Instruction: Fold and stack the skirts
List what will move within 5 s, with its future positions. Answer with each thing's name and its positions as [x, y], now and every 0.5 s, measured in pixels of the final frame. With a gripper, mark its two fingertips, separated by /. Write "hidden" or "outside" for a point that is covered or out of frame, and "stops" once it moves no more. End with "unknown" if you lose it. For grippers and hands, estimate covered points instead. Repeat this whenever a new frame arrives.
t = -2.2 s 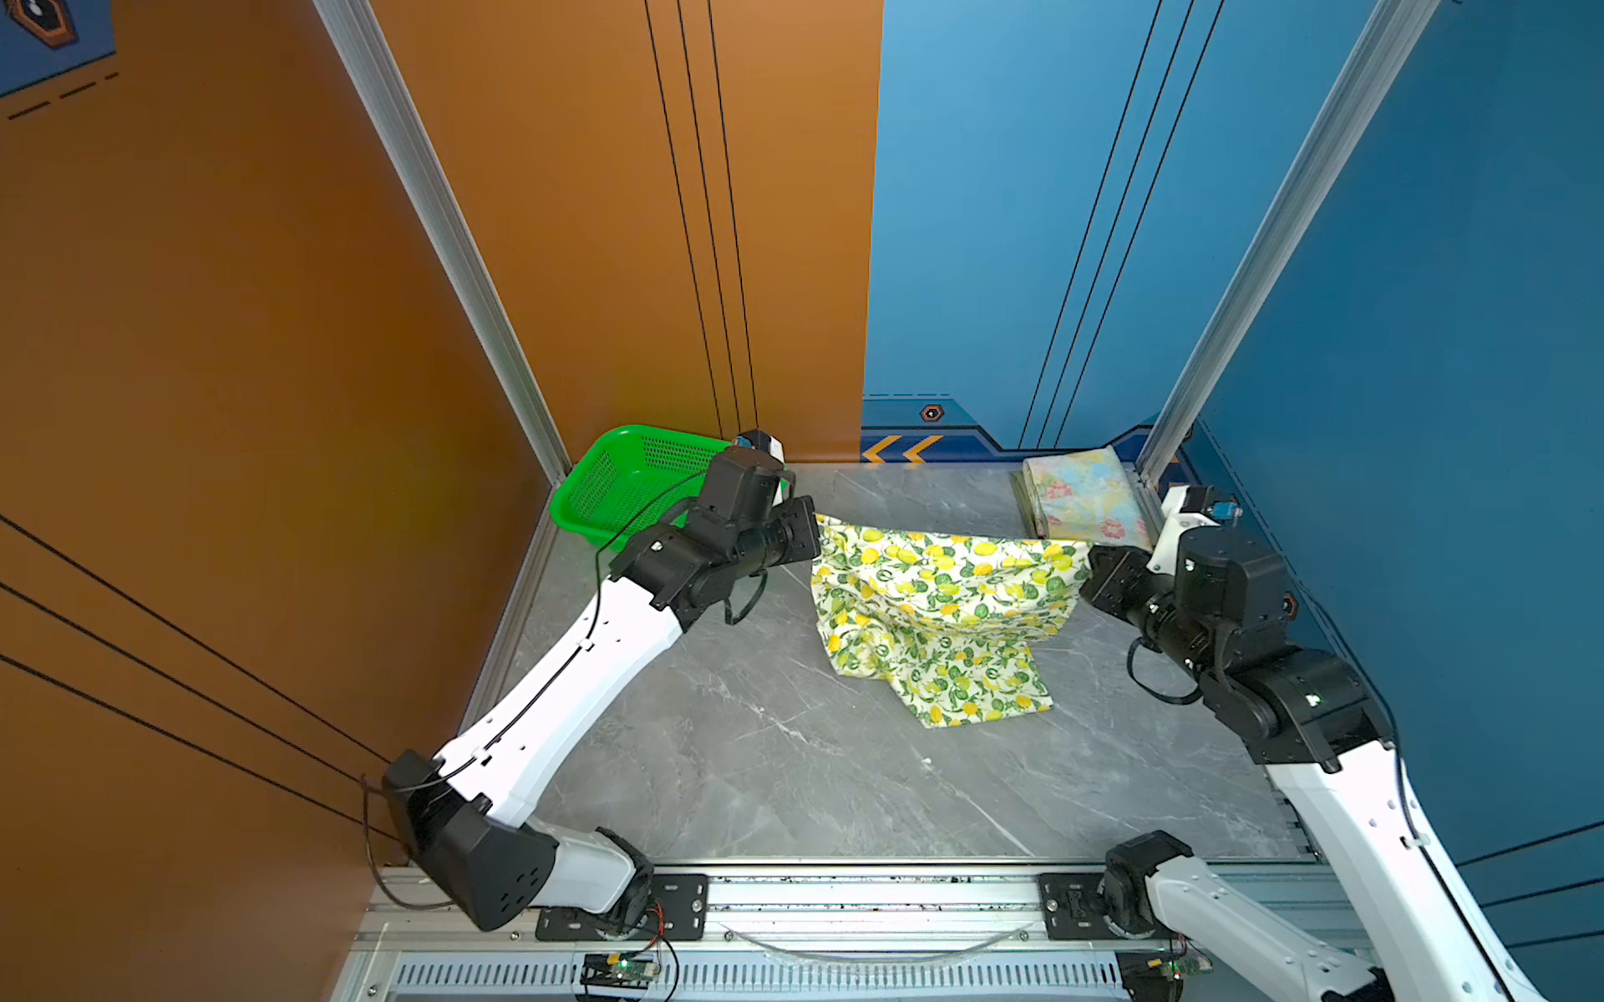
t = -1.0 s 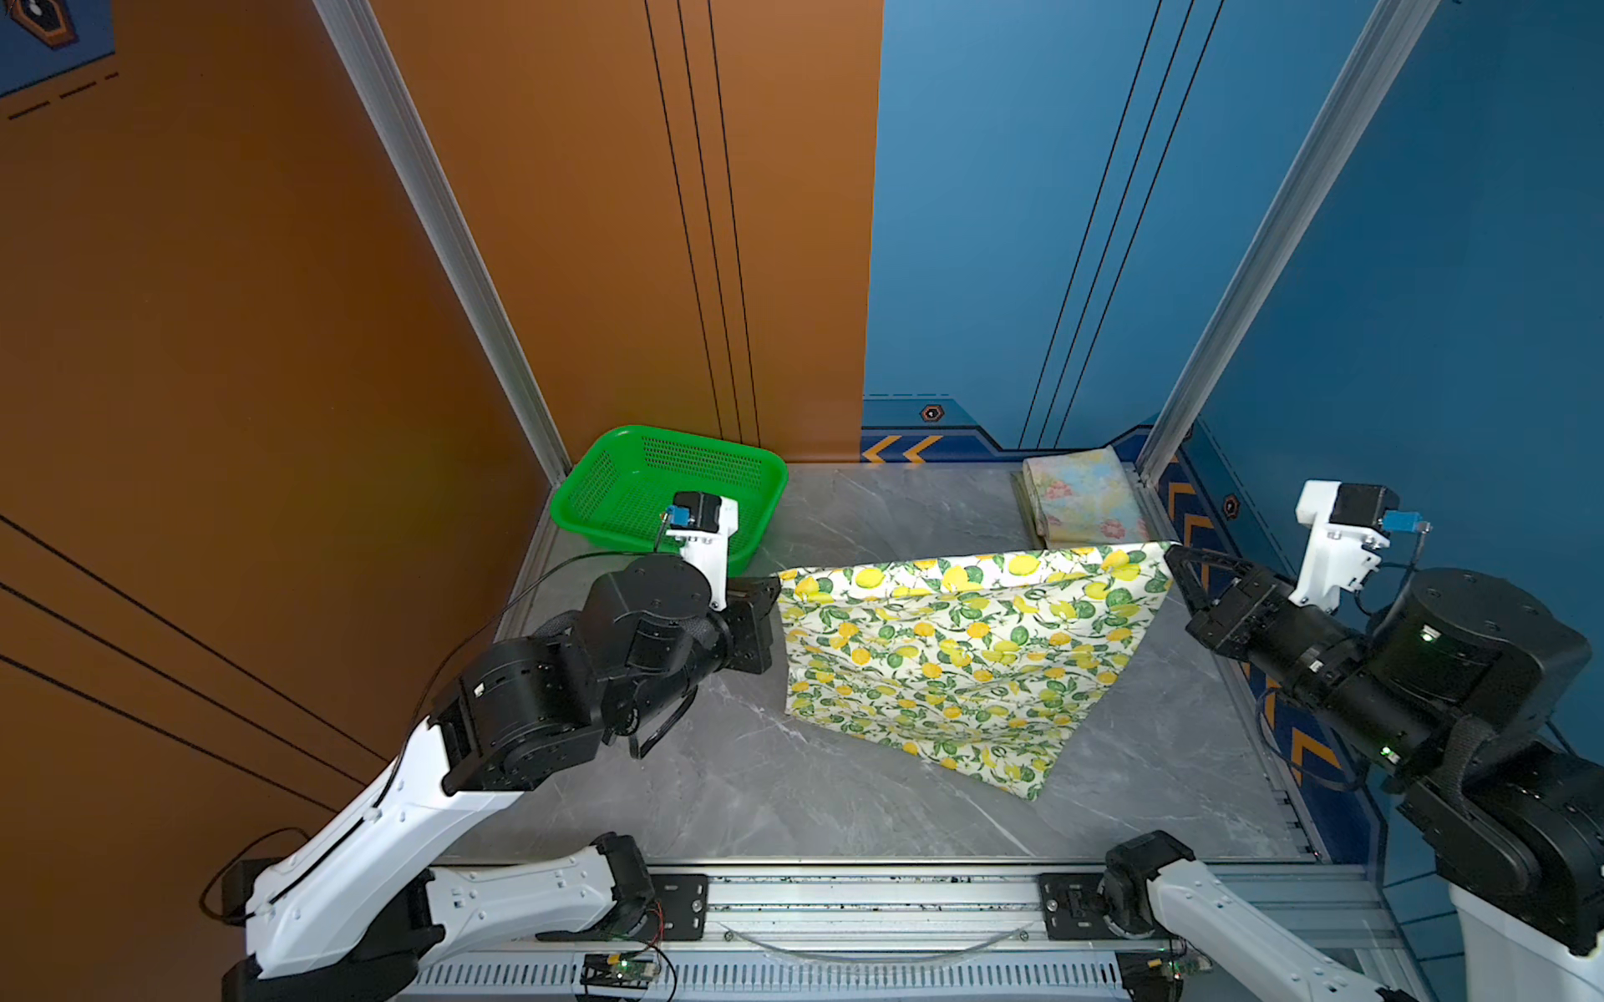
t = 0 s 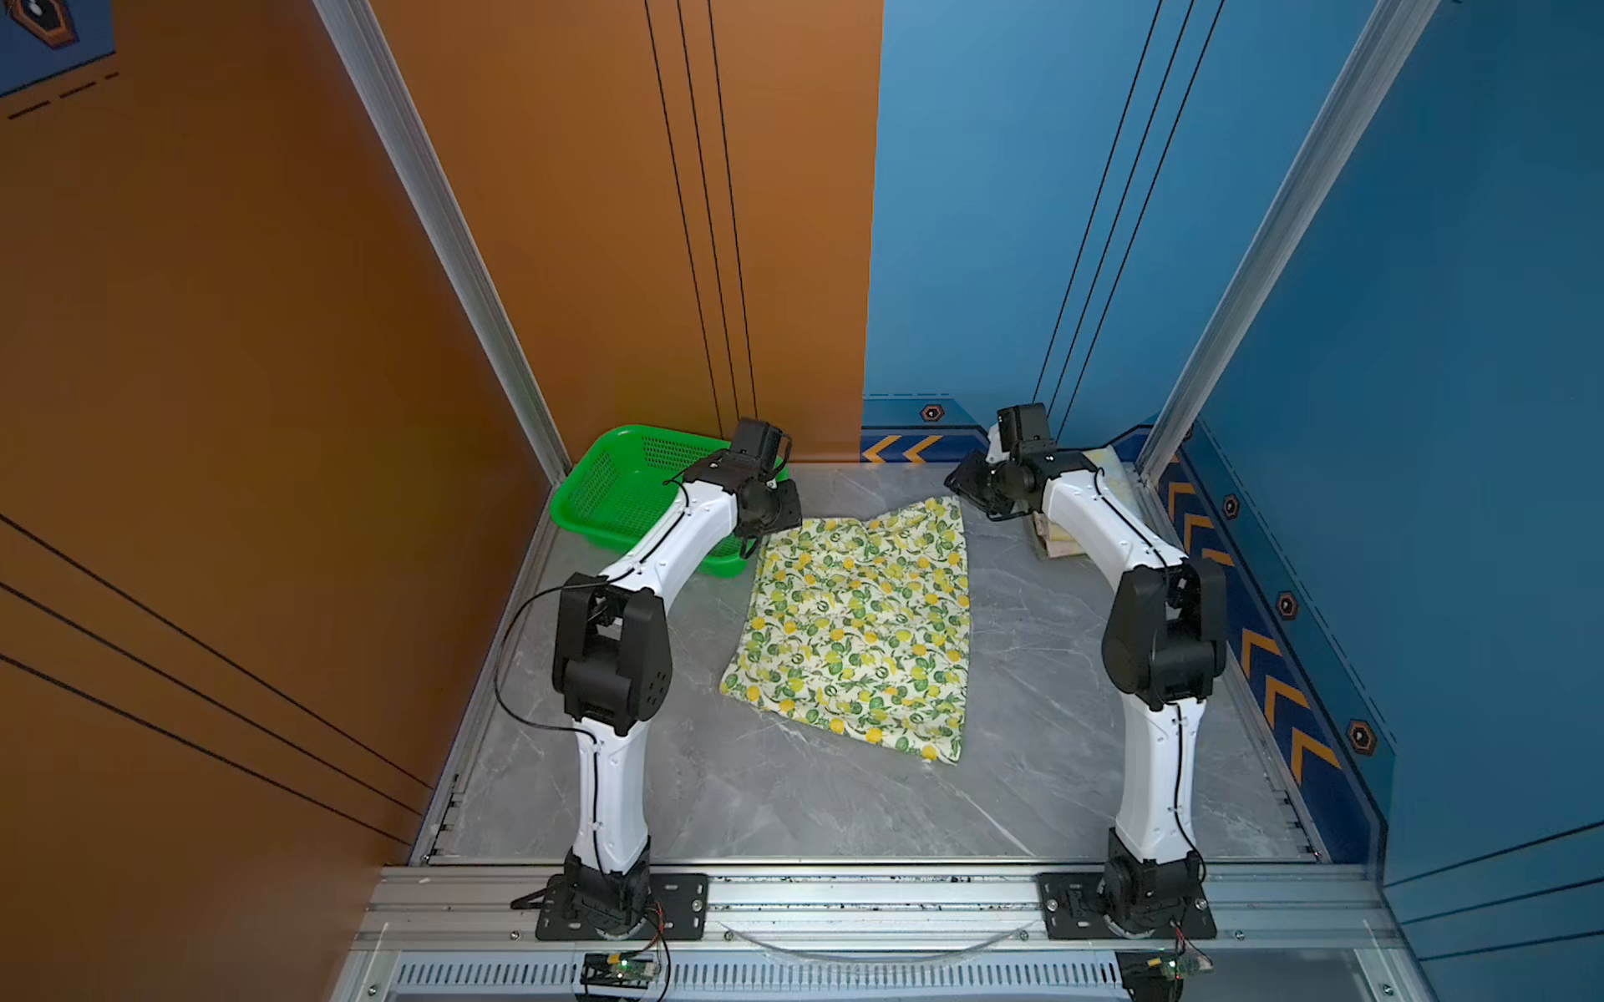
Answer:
robot's left gripper: [775, 521]/[801, 514] [761, 579]/[807, 573] [723, 684]/[771, 680] [744, 687]/[755, 685] [759, 617]/[765, 616] [725, 673]/[764, 669] [730, 683]/[762, 679] [766, 652]/[766, 652] [769, 642]/[771, 642] [744, 631]/[781, 627] [727, 686]/[766, 681]
robot's right gripper: [946, 479]/[964, 490] [946, 572]/[989, 585] [954, 720]/[986, 726] [940, 732]/[950, 735] [967, 666]/[981, 673] [976, 705]/[1008, 715] [965, 723]/[990, 730] [979, 695]/[979, 695] [992, 678]/[993, 678] [995, 656]/[1022, 668] [993, 727]/[1019, 736]

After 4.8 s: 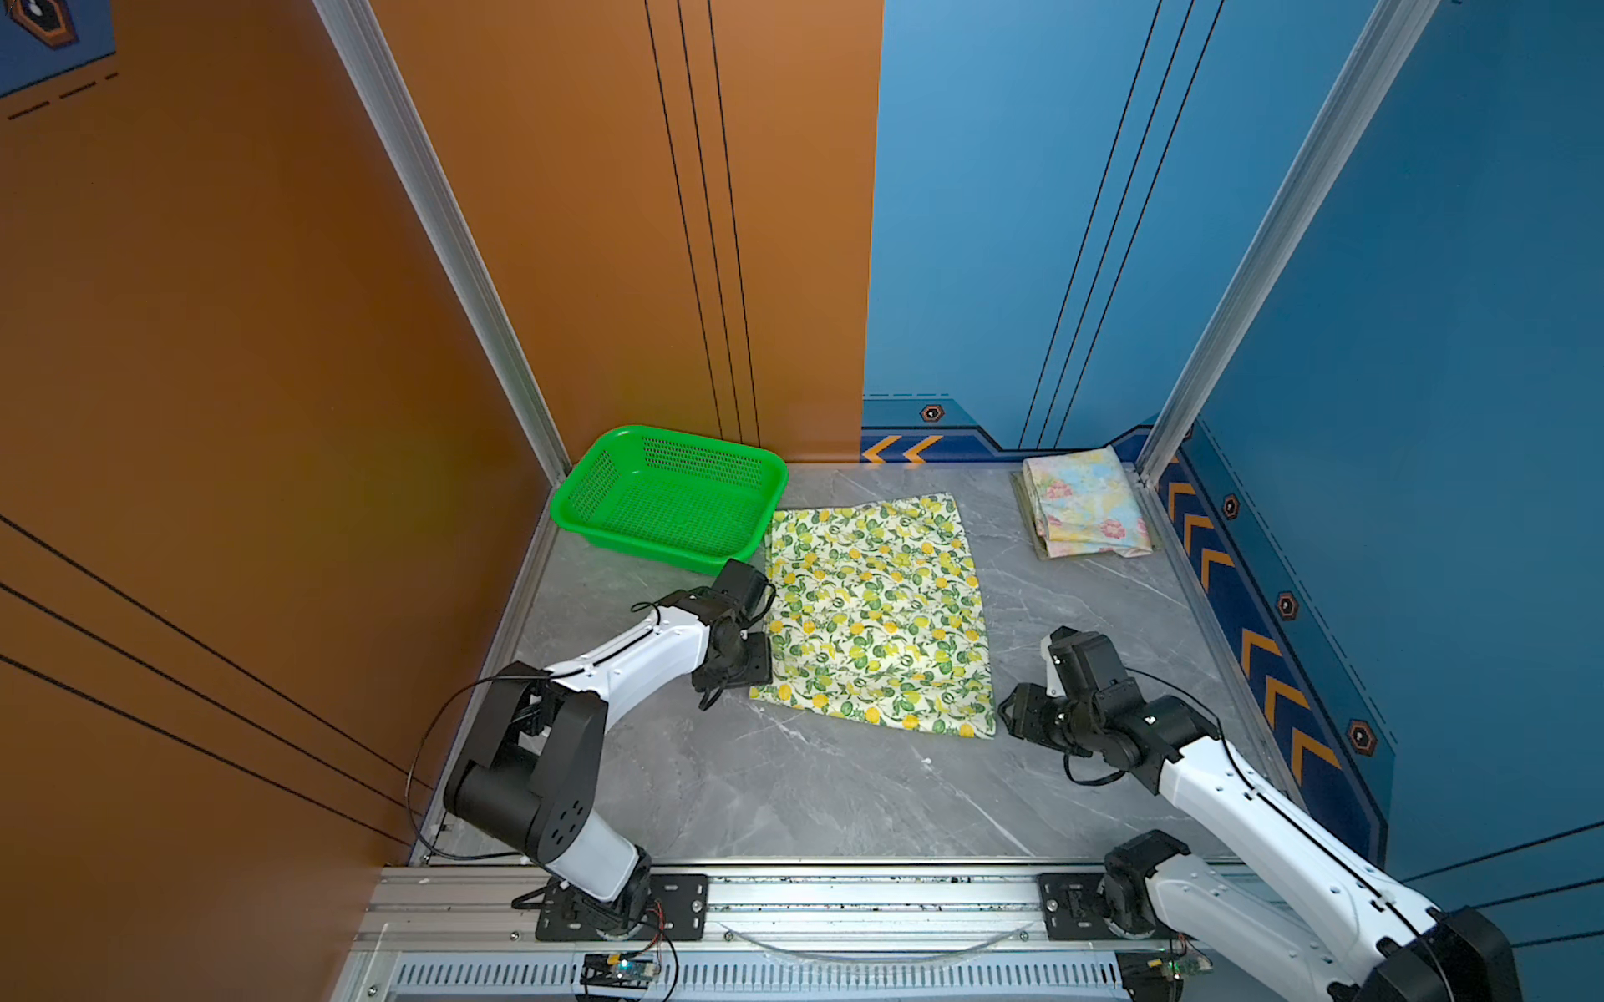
lemon-print skirt: [880, 619] [878, 619] [879, 602] [878, 594] [877, 596] [877, 596] [877, 597] [877, 598] [876, 599] [875, 599] [877, 582]
robot's left gripper: [726, 680]/[765, 675] [744, 680]/[775, 675] [776, 631]/[777, 631] [781, 621]/[781, 621] [756, 616]/[791, 612] [747, 637]/[781, 629] [775, 628]/[775, 627] [772, 636]/[773, 636] [773, 638]/[773, 638] [773, 638]/[773, 638] [769, 616]/[770, 616]
robot's right gripper: [999, 712]/[1027, 721] [976, 720]/[993, 726] [979, 651]/[980, 651] [971, 637]/[971, 637] [977, 642]/[978, 642] [975, 643]/[975, 643] [976, 642]/[976, 642] [984, 660]/[1013, 668] [971, 676]/[987, 683] [973, 683]/[974, 683] [1001, 635]/[1001, 635]

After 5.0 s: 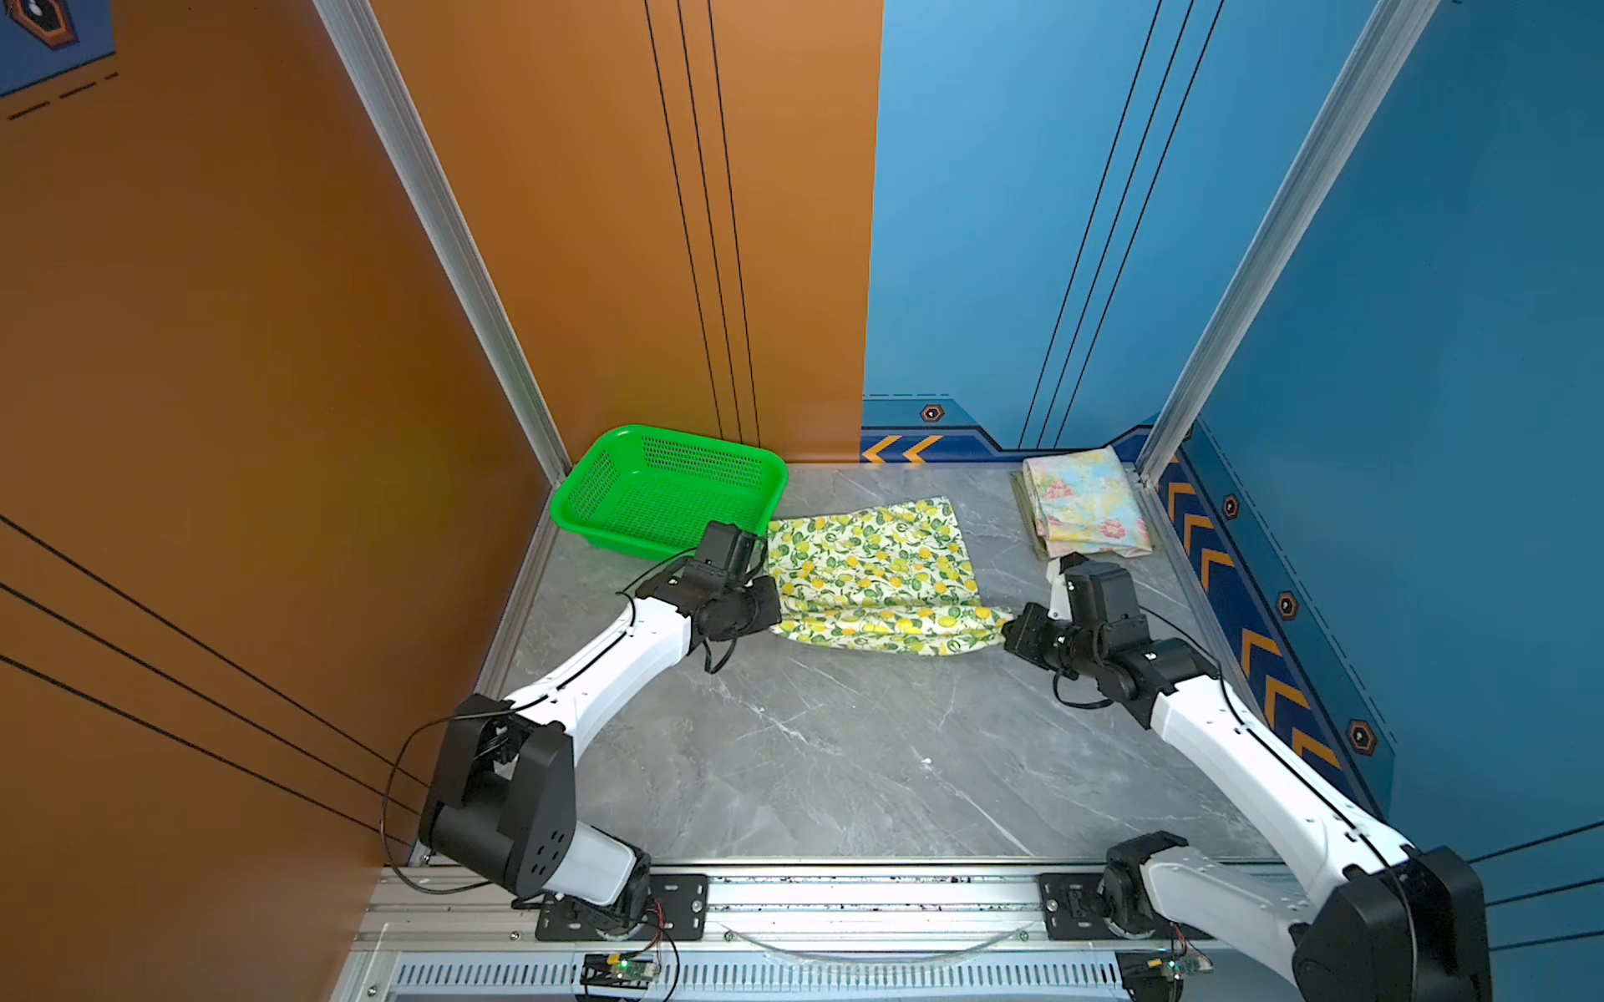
lemon-print skirt: [877, 581] [922, 569] [935, 524] [941, 535] [915, 698] [922, 724] [923, 724] [924, 726] [926, 715] [919, 652] [919, 594]
robot's left gripper: [770, 610]/[771, 610] [769, 485]/[770, 485] [791, 403]/[792, 403] [814, 568]/[815, 568] [779, 750]/[815, 750] [743, 663]/[794, 651] [767, 628]/[806, 621] [791, 607]/[807, 605] [802, 603]/[802, 603] [802, 531]/[802, 531] [796, 524]/[797, 524]
robot's right gripper: [1005, 628]/[1005, 629] [1107, 479]/[1107, 479] [1097, 370]/[1097, 371] [1104, 552]/[1104, 552] [1048, 703]/[1076, 725] [1004, 614]/[1037, 632] [972, 574]/[1003, 583] [968, 563]/[995, 569] [977, 560]/[978, 560] [989, 494]/[989, 494] [1024, 453]/[1025, 453]

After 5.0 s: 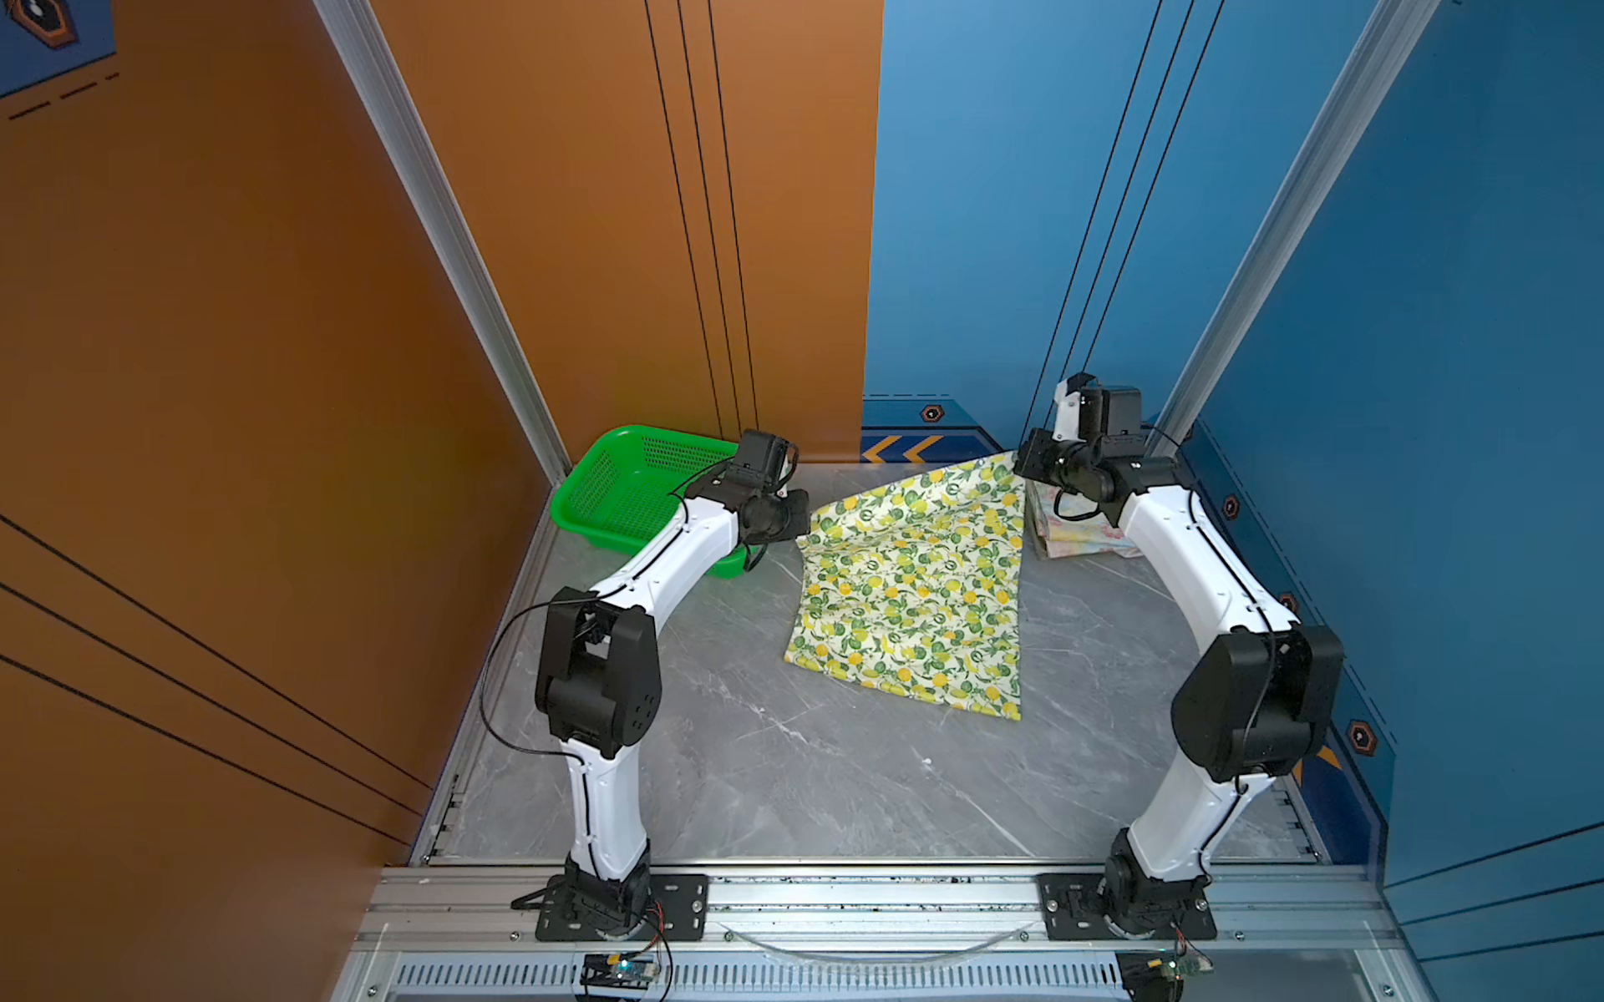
lemon-print skirt: [920, 591] [907, 631] [905, 639] stops
robot's left gripper: [796, 522]/[797, 522] [792, 569]/[793, 569] [757, 651]/[796, 647] [773, 647]/[809, 642] [802, 642]/[804, 642] [801, 634]/[807, 633] [781, 645]/[805, 640] [794, 649]/[800, 648] [797, 637]/[797, 636] [787, 614]/[787, 614] [791, 671]/[791, 671]
robot's right gripper: [1022, 450]/[1022, 450] [1038, 555]/[1038, 555] [1019, 634]/[1055, 648] [1005, 664]/[1036, 675] [1013, 667]/[1015, 668] [1014, 652]/[1015, 653] [1011, 650]/[1011, 650] [1011, 650]/[1011, 650] [1011, 646]/[1011, 646] [1018, 618]/[1018, 618] [1025, 686]/[1026, 686]

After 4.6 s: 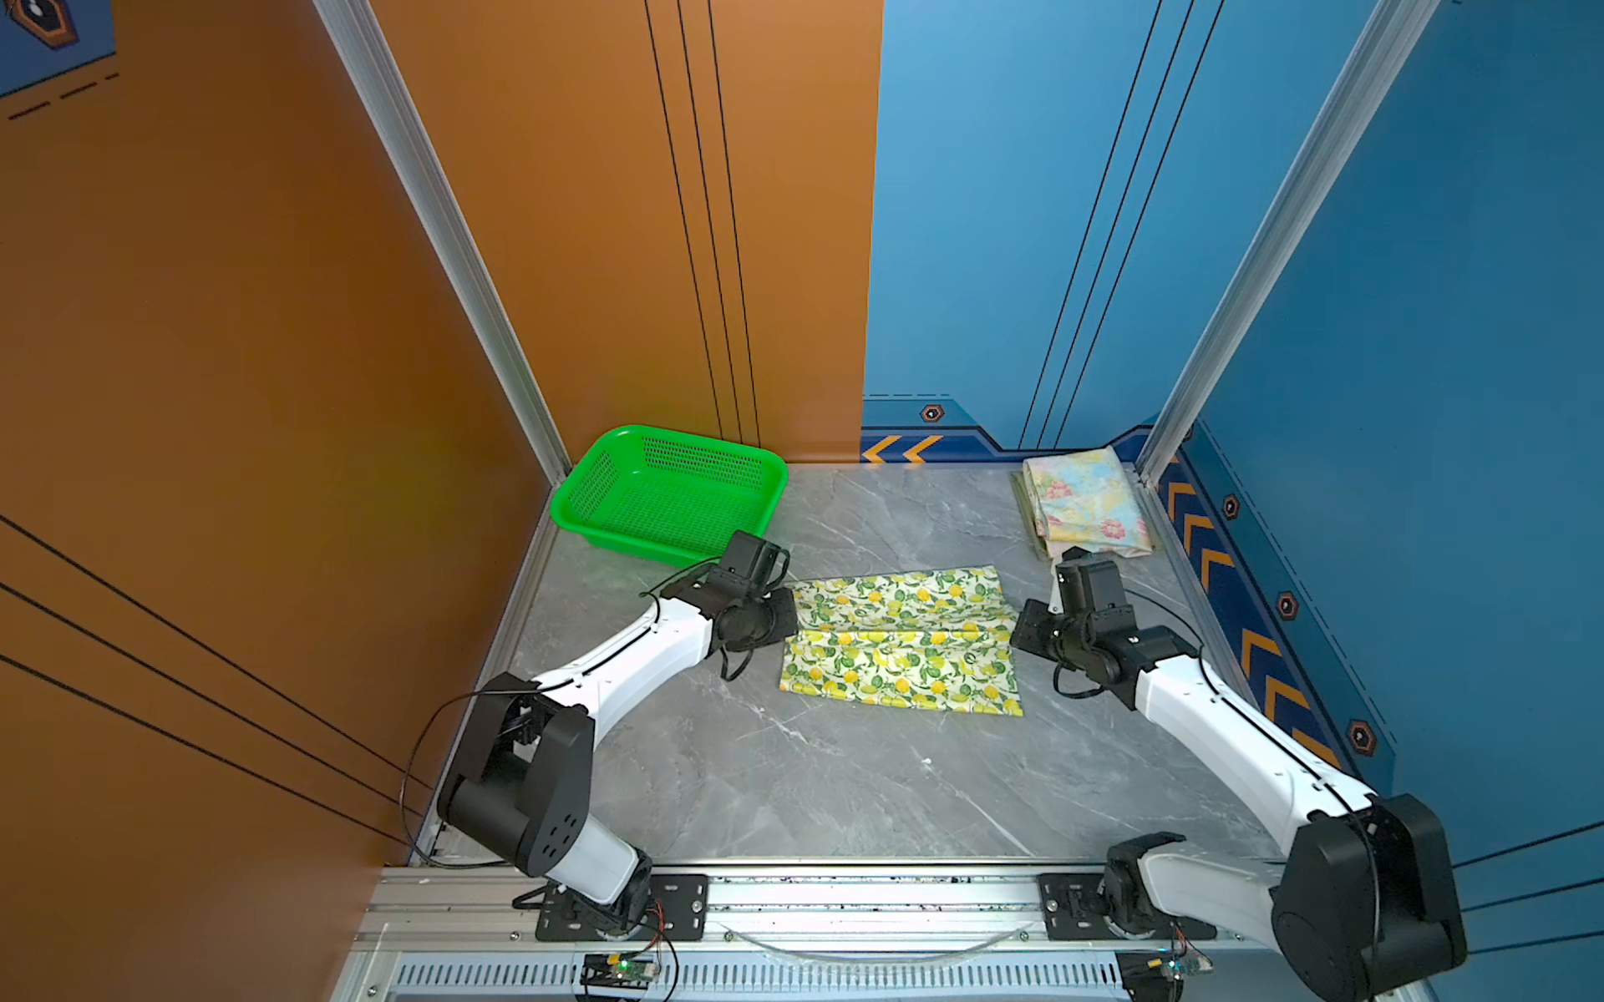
robot's left gripper: [786, 626]/[786, 626] [791, 676]/[791, 676] [772, 672]/[807, 664] [818, 637]/[849, 632] [858, 660]/[889, 658] [884, 698]/[915, 699] [862, 678]/[898, 677] [765, 692]/[803, 689] [773, 673]/[803, 668] [802, 670]/[802, 670] [804, 654]/[804, 653]
robot's right gripper: [1021, 625]/[1021, 625] [1023, 692]/[1024, 692] [1015, 664]/[1035, 671] [975, 677]/[978, 677] [983, 720]/[983, 720] [993, 682]/[1014, 689] [1011, 684]/[1036, 695] [1011, 690]/[1031, 698] [1012, 692]/[1028, 699] [1019, 697]/[1019, 697] [1026, 671]/[1027, 671]

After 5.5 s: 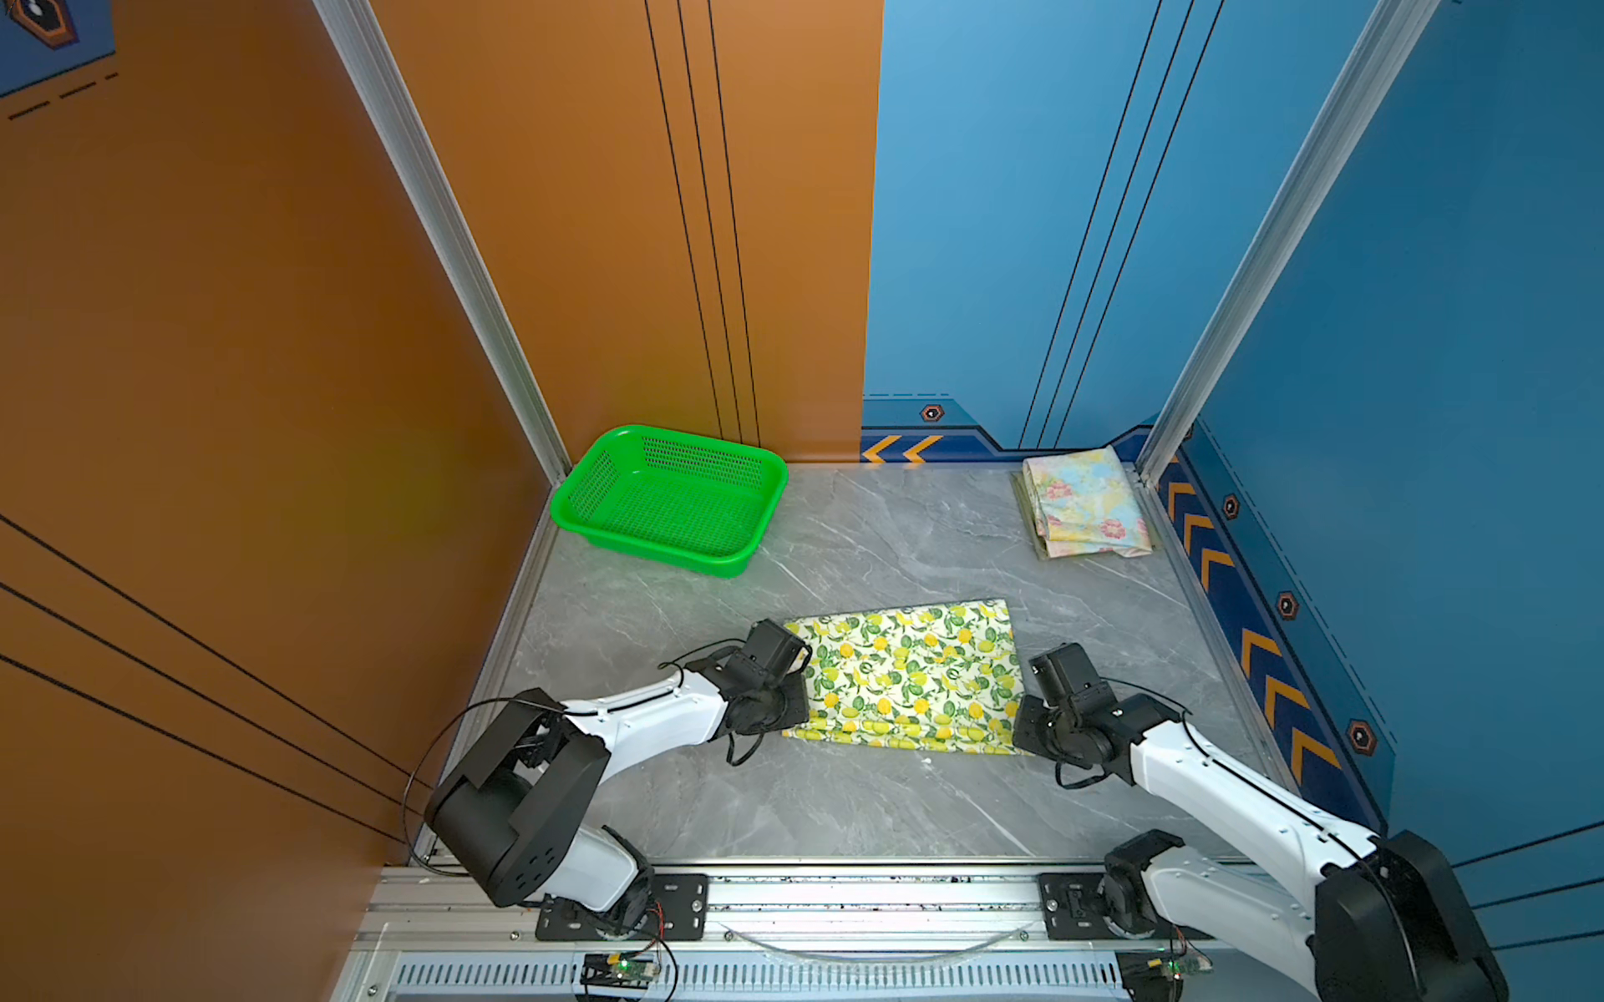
lemon-print skirt: [905, 676] [898, 680] [895, 681] [895, 681] [889, 676] [872, 678] stops
robot's left gripper: [794, 710]/[796, 710] [770, 685]/[809, 674] [763, 676]/[802, 664] [777, 665]/[811, 657] [778, 665]/[811, 658] [789, 666]/[791, 666] [772, 640]/[775, 640] [803, 629]/[806, 630] [876, 648]/[879, 650] [893, 648]/[937, 662] [830, 613]/[877, 613]
robot's right gripper: [1023, 731]/[1029, 734] [1014, 683]/[1048, 697] [1000, 681]/[1033, 693] [996, 683]/[1024, 694] [983, 679]/[997, 684] [982, 676]/[996, 682] [967, 672]/[988, 682] [937, 671]/[945, 676] [915, 673]/[917, 674] [926, 664]/[944, 678] [931, 663]/[961, 683]

